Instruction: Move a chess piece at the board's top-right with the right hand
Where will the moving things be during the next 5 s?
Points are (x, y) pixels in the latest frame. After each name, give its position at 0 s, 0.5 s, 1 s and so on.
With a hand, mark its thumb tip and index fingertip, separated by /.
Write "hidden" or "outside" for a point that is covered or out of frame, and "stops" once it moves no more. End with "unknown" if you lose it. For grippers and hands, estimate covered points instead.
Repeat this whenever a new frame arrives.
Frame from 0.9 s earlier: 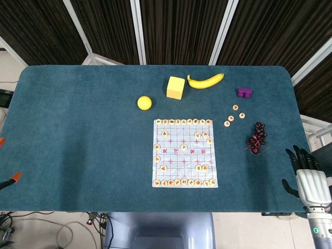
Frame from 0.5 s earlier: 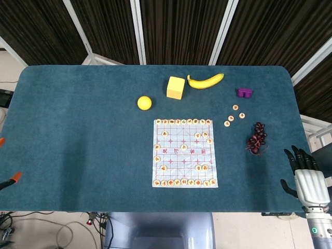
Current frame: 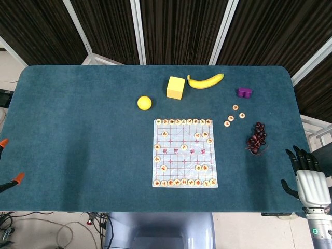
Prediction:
left robot hand: (23, 173)/(8, 140) (27, 177)/(11, 143) (30, 179)/(15, 146) (32, 179)/(17, 146) (29, 178)/(13, 145) stops
right robot hand: (283, 181)/(287, 150) (268, 172)/(269, 143) (248, 159)/(246, 135) (222, 150)/(218, 131) (205, 144)/(202, 130) (197, 141)/(196, 130) (198, 140)/(197, 131) (198, 140)/(197, 132) (199, 139)/(198, 133) (197, 137)/(196, 131) (202, 135)/(201, 128)

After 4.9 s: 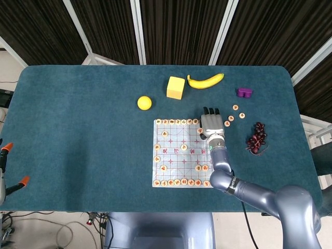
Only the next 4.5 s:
left robot hand: (29, 176)/(12, 143) (29, 177)/(13, 144) (29, 177)/(13, 144) (29, 177)/(13, 144) (29, 177)/(13, 144) (29, 177)/(12, 144) (29, 177)/(13, 144) (29, 178)/(13, 144) (26, 177)/(9, 144) (22, 176)/(3, 144)
right robot hand: (201, 134)/(201, 128) (205, 135)/(204, 128) (206, 137)/(205, 130) (206, 137)/(205, 130) (206, 137)/(206, 130) (206, 137)/(206, 130) (205, 137)/(204, 127) (210, 137)/(208, 120) (233, 155)/(231, 131) (256, 181)/(255, 158)

